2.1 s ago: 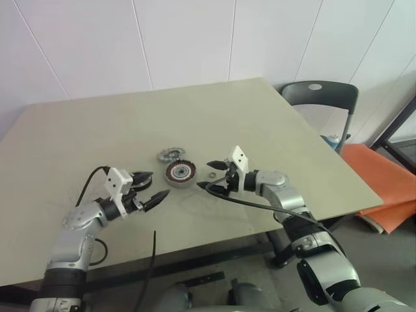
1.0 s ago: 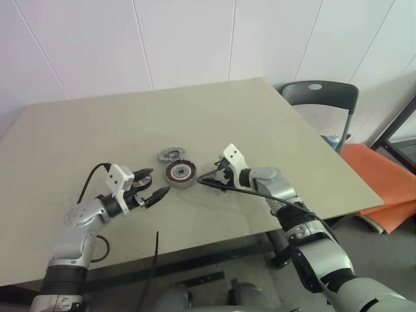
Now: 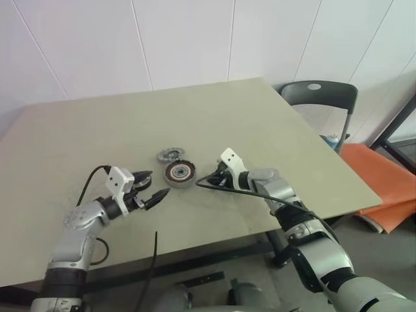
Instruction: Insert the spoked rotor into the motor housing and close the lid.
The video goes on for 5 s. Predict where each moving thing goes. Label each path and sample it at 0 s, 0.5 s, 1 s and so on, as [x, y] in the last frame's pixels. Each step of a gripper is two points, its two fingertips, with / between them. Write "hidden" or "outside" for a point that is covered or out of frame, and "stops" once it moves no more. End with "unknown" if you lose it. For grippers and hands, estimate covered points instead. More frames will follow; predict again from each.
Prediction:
small metal ring: [211, 176] [202, 166] [173, 168] [169, 169] [173, 170] stops
left gripper: [153, 172]/[170, 189] [150, 172]/[168, 188] [143, 169]/[162, 184] [142, 172]/[161, 187] [142, 174]/[162, 188] stops
right gripper: [212, 175]/[207, 180] [202, 164]/[199, 168] [174, 166]/[170, 171] [170, 167]/[166, 172] [174, 168]/[171, 172] stops

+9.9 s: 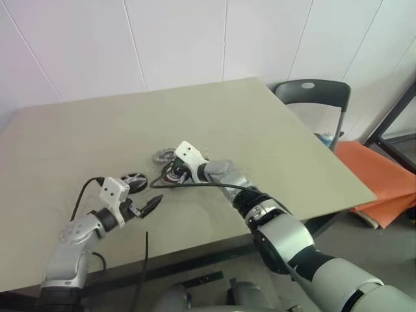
spoked rotor: [133, 183] [133, 183] [130, 184] [132, 183] [135, 182] [135, 182] [135, 182] [136, 181] [145, 176] [183, 167] [179, 166]
left gripper: [142, 181]/[163, 194] [141, 180]/[162, 192] [104, 185]/[123, 179] [115, 190]/[123, 186] [122, 182]/[126, 178] [125, 179]/[128, 174] [127, 180]/[130, 175] [129, 181]/[132, 178] [136, 181]/[139, 177] [174, 170]/[176, 166] [169, 170]/[171, 166]
right gripper: [174, 163]/[167, 175] [175, 162]/[167, 174] [172, 156]/[164, 170] [177, 154]/[169, 170] [177, 155]/[169, 170] [176, 155]/[169, 170] [176, 155]/[168, 169] [176, 155]/[168, 169] [180, 157]/[173, 169] [187, 153]/[182, 162] [192, 162]/[190, 166]

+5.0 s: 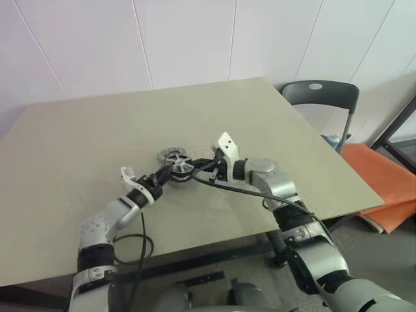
silver motor lid: [172, 155] [172, 155] [172, 155] [172, 155] [172, 155] [172, 156] [176, 155] [181, 153] [179, 153] stops
left gripper: [169, 170]/[171, 166] [170, 169]/[172, 165] [170, 169]/[172, 166] [170, 169]/[172, 166] [170, 170]/[172, 167] [171, 171]/[173, 168] [162, 164]/[167, 163] [146, 153]/[156, 157] [179, 168]/[181, 171] [159, 135]/[162, 136] [144, 194]/[146, 196]
right gripper: [192, 162]/[190, 166] [207, 189]/[205, 192] [206, 191]/[204, 194] [204, 193]/[202, 195] [202, 194]/[202, 196] [203, 193]/[202, 195] [202, 191]/[201, 193] [201, 189]/[200, 191] [201, 189]/[200, 191] [194, 180]/[193, 183] [184, 185]/[182, 189]

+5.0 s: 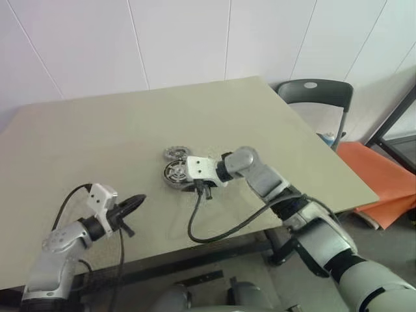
spoked rotor: [179, 173] [176, 174] [177, 174] [177, 173] [183, 171] [183, 172] [183, 170] [187, 170] [187, 183] [185, 195] [184, 201]
round motor housing: [179, 175] [176, 175] [177, 175] [177, 175] [183, 174] [183, 174] [183, 173] [187, 172] [187, 184] [185, 197] [184, 203]
silver motor lid: [177, 153] [175, 154] [175, 154] [176, 154] [193, 154] [192, 154] [196, 155] [208, 157] hidden [216, 190] [214, 192]
left gripper: [144, 194]/[146, 196] [149, 187]/[151, 189] [147, 194]/[149, 196] [147, 192]/[149, 194] [143, 195]/[146, 197] [144, 195]/[146, 197] [145, 196]/[148, 198] [146, 198]/[148, 200] [150, 207]/[152, 209] [152, 209]/[154, 211] [153, 208]/[155, 210]
right gripper: [184, 185]/[182, 189] [184, 170]/[187, 185] [181, 167]/[186, 184] [185, 173]/[186, 181] [188, 173]/[189, 182] [189, 173]/[190, 181] [191, 173]/[191, 181] [192, 176]/[193, 183] [194, 189]/[195, 196] [192, 203]/[193, 209] [190, 210]/[193, 218]

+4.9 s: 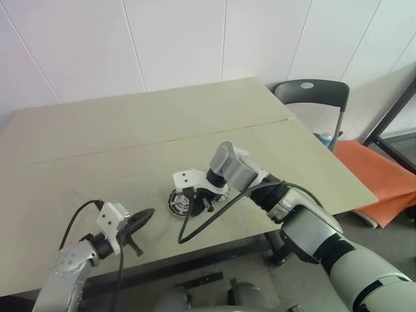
spoked rotor: [185, 201] [180, 201] [183, 200] [184, 199] [184, 198] [185, 197] [185, 198] [175, 198] [176, 198] [173, 200] [172, 200]
round motor housing: [185, 203] [180, 203] [183, 202] [184, 201] [184, 200] [185, 199] [185, 200] [176, 199] [176, 200] [173, 201] [172, 201]
silver motor lid: [215, 192] [209, 192] [214, 189] [214, 188] [214, 187] [214, 186] [214, 178] [196, 167] [188, 168] [182, 174] [179, 176]
left gripper: [153, 208]/[155, 210] [156, 208]/[158, 210] [161, 203]/[163, 206] [164, 206]/[165, 208] [166, 208]/[168, 211] [167, 210]/[169, 212] [166, 208]/[168, 211] [164, 201]/[166, 203] [170, 198]/[172, 201] [167, 197]/[169, 200] [157, 192]/[159, 195]
right gripper: [192, 210]/[194, 216] [185, 212]/[191, 225] [170, 173]/[170, 188] [188, 180]/[191, 193] [206, 186]/[212, 199] [218, 189]/[227, 200] [216, 185]/[216, 187] [201, 179]/[202, 182] [199, 179]/[200, 183] [194, 181]/[195, 185] [191, 181]/[192, 185]

